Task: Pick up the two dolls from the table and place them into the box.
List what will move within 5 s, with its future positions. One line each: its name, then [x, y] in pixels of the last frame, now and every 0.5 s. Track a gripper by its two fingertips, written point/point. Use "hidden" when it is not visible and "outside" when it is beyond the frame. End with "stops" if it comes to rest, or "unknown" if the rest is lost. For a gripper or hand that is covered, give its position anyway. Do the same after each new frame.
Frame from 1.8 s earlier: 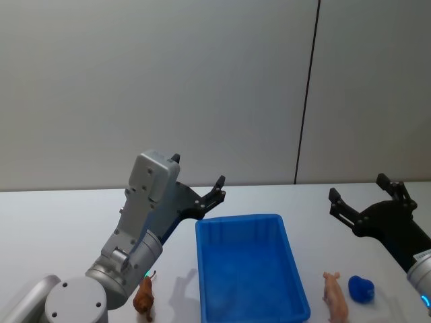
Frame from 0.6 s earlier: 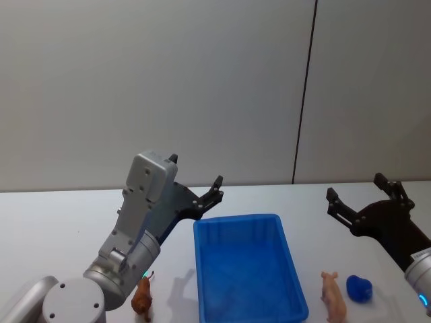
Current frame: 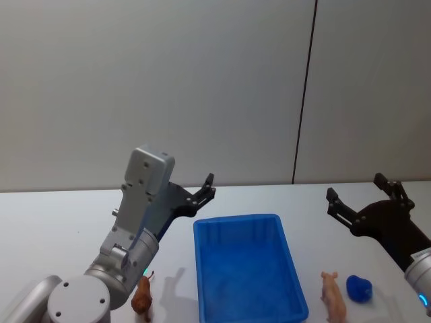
brown toy lion: [142, 297] [142, 297] [142, 297] [142, 297] [142, 297] [142, 297] [142, 297] [141, 293] [138, 280] [143, 247] [169, 220]
left gripper: [162, 156]/[211, 175] [135, 171]/[187, 184] [125, 203]/[170, 212] [124, 231]/[167, 238] [123, 260]/[164, 264] [123, 277]/[164, 280] [126, 289]/[162, 292] [128, 290]/[155, 292] [127, 279]/[150, 281] [132, 246]/[155, 251] [159, 216]/[181, 223]

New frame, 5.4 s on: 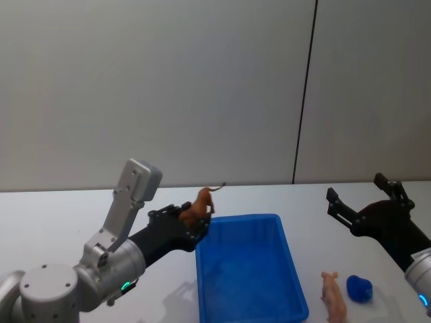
brown toy lion: [197, 209] [210, 233] [224, 258] [229, 268] stops
left gripper: [187, 204]/[208, 215] [193, 202]/[219, 219] [200, 200]/[230, 223] [178, 192]/[213, 215] [144, 182]/[186, 200] [130, 179]/[175, 194] [125, 177]/[170, 192] stops
right gripper: [330, 190]/[378, 175] [331, 190]/[379, 175] [332, 190]/[380, 176] [331, 190]/[378, 175] [330, 190]/[378, 175] [336, 197]/[385, 185] [345, 224]/[394, 214] [348, 259]/[395, 252] [341, 280]/[387, 273] [331, 291]/[375, 284] [321, 302]/[364, 295]

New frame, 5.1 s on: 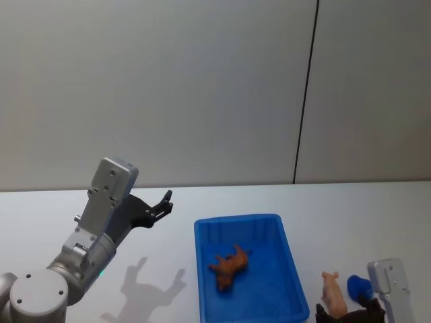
pink toy pig: [334, 298] [332, 296] [333, 292] [334, 276] [322, 247] [287, 256] [248, 290] [230, 296] stops
right gripper: [319, 305]/[361, 297] [318, 302]/[348, 296] [322, 299]/[344, 294] [325, 284]/[346, 278] [313, 256]/[333, 248] [283, 238]/[306, 223] [260, 236]/[290, 210] [274, 235]/[313, 207] [316, 242]/[359, 221] [345, 260]/[388, 241] [355, 273]/[395, 257]

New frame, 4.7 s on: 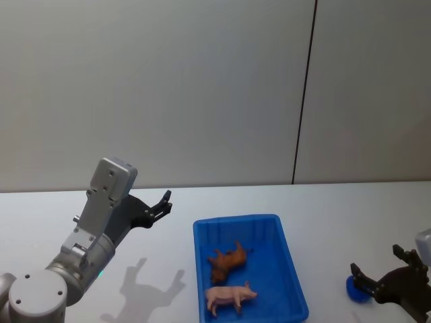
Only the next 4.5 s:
small blue toy: [360, 289] [360, 289] [360, 289] [359, 288] [360, 286] [353, 265] [319, 275] [279, 293] [272, 295] [273, 294]
right gripper: [353, 265]/[395, 247] [356, 277]/[395, 262] [348, 285]/[385, 271] [345, 288]/[373, 278] [349, 288]/[373, 280] [342, 269]/[367, 263] [303, 251]/[328, 238] [258, 234]/[282, 212] [246, 225]/[276, 199] [244, 217]/[280, 190]

